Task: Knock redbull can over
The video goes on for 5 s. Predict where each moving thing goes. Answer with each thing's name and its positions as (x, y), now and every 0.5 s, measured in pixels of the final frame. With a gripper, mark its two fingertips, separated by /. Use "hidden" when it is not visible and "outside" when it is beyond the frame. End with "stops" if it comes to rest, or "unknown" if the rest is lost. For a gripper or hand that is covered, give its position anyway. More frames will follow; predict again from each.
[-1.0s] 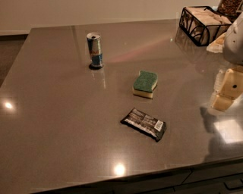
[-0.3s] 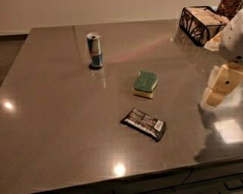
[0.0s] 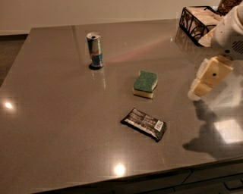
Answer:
red bull can: (95, 50) (95, 50) (95, 50) (95, 50) (95, 50) (95, 50) (95, 50) (95, 50) (95, 50) (96, 51) (102, 52)
robot gripper: (192, 97)/(200, 42) (163, 82)/(177, 35) (141, 73)/(159, 30) (123, 67)/(144, 26) (109, 63)/(132, 25) (97, 60)/(121, 25) (86, 56)/(110, 26) (83, 56)/(103, 30) (84, 51)/(93, 39) (87, 49)/(93, 42) (93, 52)/(99, 44)

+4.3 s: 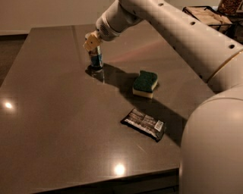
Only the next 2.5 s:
red bull can: (94, 51) (100, 52) (105, 53) (110, 55) (113, 58) (116, 61)
robot gripper: (85, 48)/(92, 41) (91, 51)/(97, 43) (97, 54)/(102, 45) (103, 57)/(106, 49) (106, 63)/(109, 53) (109, 68)/(111, 58)

